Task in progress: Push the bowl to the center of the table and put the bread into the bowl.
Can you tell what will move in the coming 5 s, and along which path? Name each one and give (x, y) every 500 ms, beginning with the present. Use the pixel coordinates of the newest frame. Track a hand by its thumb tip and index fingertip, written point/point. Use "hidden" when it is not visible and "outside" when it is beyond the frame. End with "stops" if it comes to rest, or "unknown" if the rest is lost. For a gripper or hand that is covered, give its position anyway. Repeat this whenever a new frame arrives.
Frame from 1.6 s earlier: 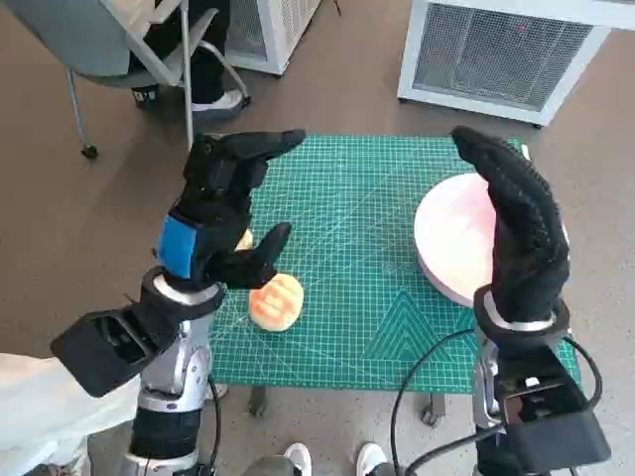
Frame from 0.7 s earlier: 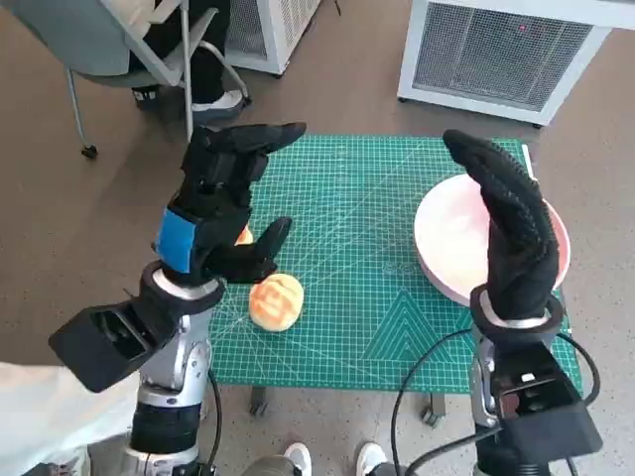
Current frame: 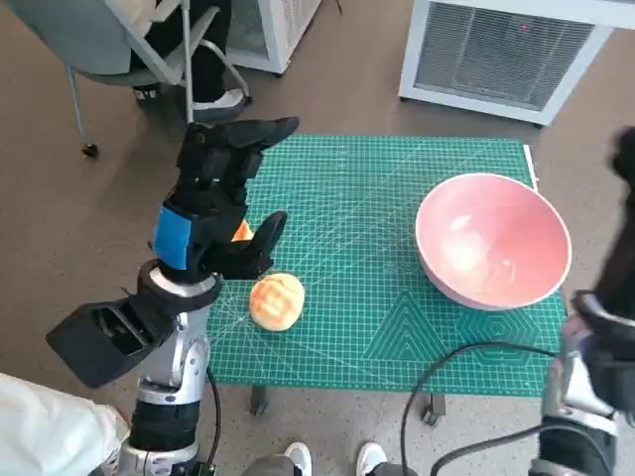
pink bowl: (492, 241) (492, 241) (492, 241) (483, 239) (467, 236) (447, 233) (413, 233) (396, 233) stops
hand on the left: (284, 213)/(297, 121) (276, 209)/(288, 118) (268, 206)/(278, 115) (258, 206)/(266, 113) (246, 209)/(252, 111) (235, 211)/(238, 110) (228, 209)/(230, 114) (220, 204)/(220, 119) (218, 215)/(215, 140) (226, 238)/(238, 171) (224, 257)/(246, 191)
hand on the right: (631, 203)/(618, 139) (631, 212)/(617, 162) (632, 220)/(616, 184) (616, 215)/(594, 192) (590, 203)/(559, 189) (562, 189)/(523, 183) (528, 173)/(489, 168) (513, 157)/(474, 151) (512, 144)/(471, 121) (498, 149)/(458, 84) (498, 168)/(452, 106)

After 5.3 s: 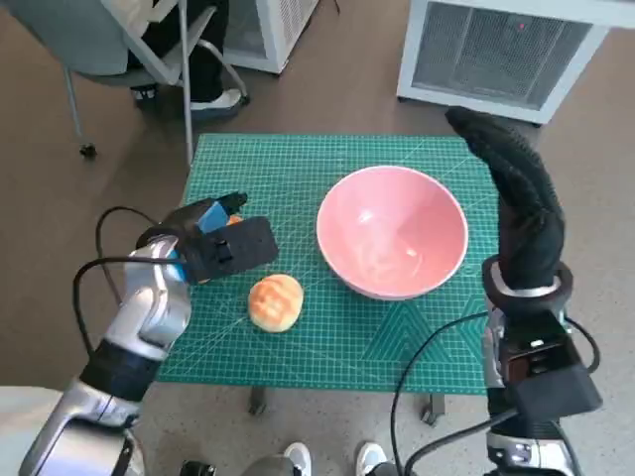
long striped bread: (216, 248) (216, 248) (218, 246) (230, 211) (253, 167) (325, 178) (385, 192) (393, 227) (400, 246) (395, 250) (389, 254)
hand on the left: (224, 262)/(245, 197) (224, 264)/(240, 208) (227, 262)/(250, 213) (245, 228)/(258, 179) (277, 188)/(287, 131) (338, 202)/(365, 154) (390, 220)/(431, 179) (387, 249)/(434, 210) (364, 245)/(420, 198) (293, 256)/(340, 198) (250, 275)/(292, 213)
hand on the right: (497, 174)/(449, 112) (493, 177)/(443, 114) (489, 177)/(441, 115) (487, 178)/(440, 116) (488, 182)/(442, 121) (494, 186)/(451, 124) (503, 189)/(462, 126) (507, 191)/(467, 127) (510, 194)/(472, 131) (513, 197)/(473, 134) (510, 198)/(470, 136)

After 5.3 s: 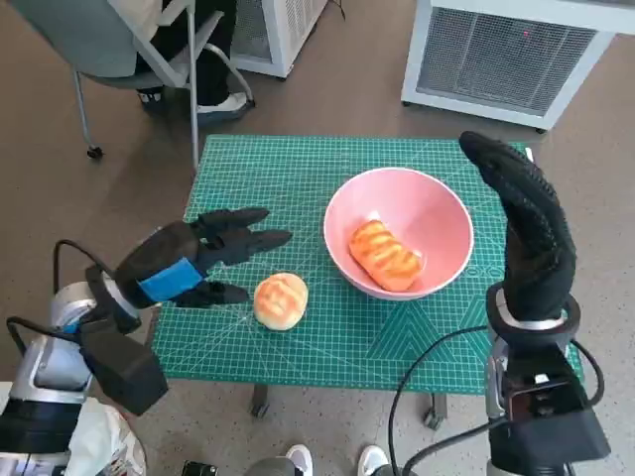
round bread bun: (277, 302) (277, 302) (277, 302) (273, 302) (274, 267) (323, 203) (378, 187) (415, 206) (415, 235) (416, 229) (417, 224)
hand on the left: (248, 296)/(291, 236) (257, 314)/(303, 261) (265, 321)/(308, 274) (265, 319)/(303, 282) (261, 286)/(299, 246) (308, 230)/(350, 184) (362, 214)/(406, 172) (401, 226)/(446, 193) (387, 241)/(449, 199) (370, 220)/(409, 157) (353, 200)/(369, 114)
hand on the right: (504, 198)/(462, 137) (503, 196)/(460, 135) (504, 196)/(462, 134) (505, 197)/(462, 134) (505, 197)/(462, 134) (504, 196)/(462, 134) (506, 197)/(465, 135) (509, 199)/(470, 136) (519, 203)/(482, 140) (525, 190)/(489, 125) (531, 177)/(495, 109)

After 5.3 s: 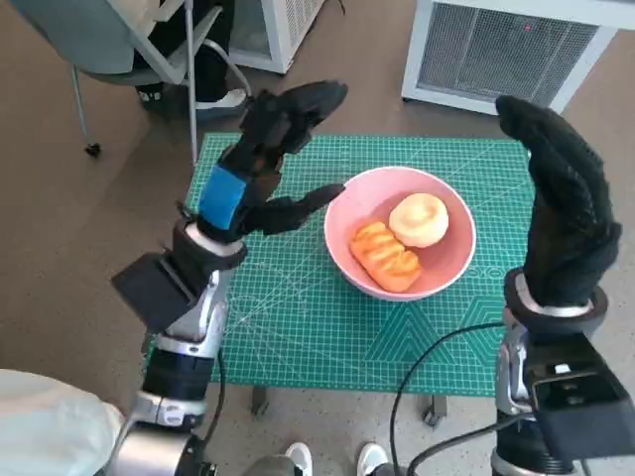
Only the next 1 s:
hand on the right: (535, 169)/(499, 100) (523, 152)/(483, 78) (516, 147)/(474, 73)

